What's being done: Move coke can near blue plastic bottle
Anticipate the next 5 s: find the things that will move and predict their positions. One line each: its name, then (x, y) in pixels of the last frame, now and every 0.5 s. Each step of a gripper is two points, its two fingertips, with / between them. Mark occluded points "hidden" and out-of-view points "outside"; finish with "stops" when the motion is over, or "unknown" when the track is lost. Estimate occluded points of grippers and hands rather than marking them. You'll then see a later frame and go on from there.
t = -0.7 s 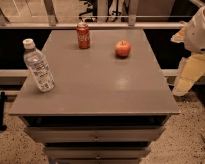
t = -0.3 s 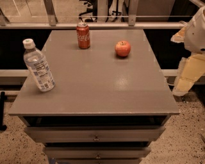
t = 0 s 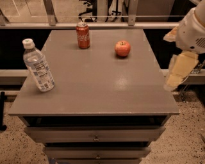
robot gripper: (168, 88)/(164, 38) (137, 71)/(138, 30) (124, 64)/(127, 27) (116, 60)/(122, 26) (104, 51)/(112, 21) (94, 42)/(104, 18) (86, 37)/(97, 18) (78, 40)/(88, 21) (73, 41)/(82, 22) (71, 39)/(78, 25) (73, 37)/(78, 29)

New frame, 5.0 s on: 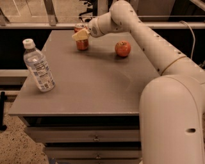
red coke can: (81, 37) (83, 35) (80, 36) (75, 43) (69, 49) (63, 55) (63, 61) (63, 65) (62, 66) stops
robot gripper: (73, 37)/(78, 29) (75, 35)/(79, 26) (73, 37)/(77, 28) (68, 45)/(71, 33) (62, 53)/(66, 38) (57, 61)/(58, 45) (58, 67)/(56, 50) (60, 71)/(56, 54) (60, 73)/(55, 55) (65, 77)/(53, 54) (73, 80)/(51, 48)

